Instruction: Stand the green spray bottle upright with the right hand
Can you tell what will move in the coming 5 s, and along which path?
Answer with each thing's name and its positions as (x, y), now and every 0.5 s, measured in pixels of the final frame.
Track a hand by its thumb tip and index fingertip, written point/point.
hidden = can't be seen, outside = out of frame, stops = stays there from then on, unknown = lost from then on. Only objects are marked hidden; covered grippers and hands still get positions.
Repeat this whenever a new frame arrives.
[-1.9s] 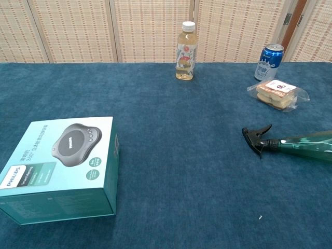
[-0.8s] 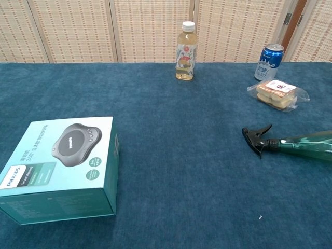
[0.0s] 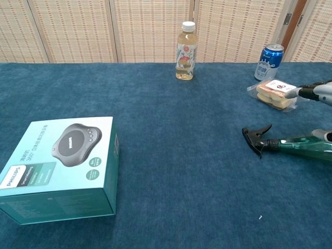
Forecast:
green spray bottle: (310, 145) (310, 145) (310, 145) (310, 145) (310, 145) (310, 145) (311, 146) (310, 144) (307, 129) (304, 113) (306, 86)
right robot hand: (313, 133)/(286, 96) (294, 148)/(266, 114) (286, 154)/(259, 121) (291, 155)/(265, 124) (291, 156)/(266, 127) (288, 156)/(263, 129) (285, 152)/(265, 131) (282, 149)/(263, 130) (274, 132)/(260, 114) (267, 112)/(250, 93) (267, 72)/(259, 48)

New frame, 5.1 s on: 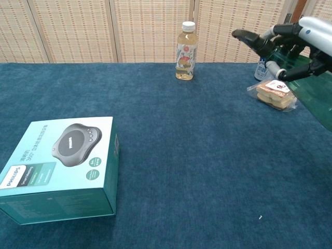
green spray bottle: (307, 81) (315, 67) (311, 70) (304, 80) (294, 93) (291, 100) (294, 100) (303, 103) (307, 102) (301, 100) (300, 100)
right robot hand: (268, 64)/(261, 39) (293, 29)/(278, 7) (310, 19)/(299, 0) (321, 31)/(309, 7) (311, 47)/(298, 21) (304, 57)/(292, 31) (302, 60)/(292, 36) (312, 59)/(303, 35) (321, 62)/(315, 31) (318, 67)/(313, 35) (326, 67)/(322, 33)

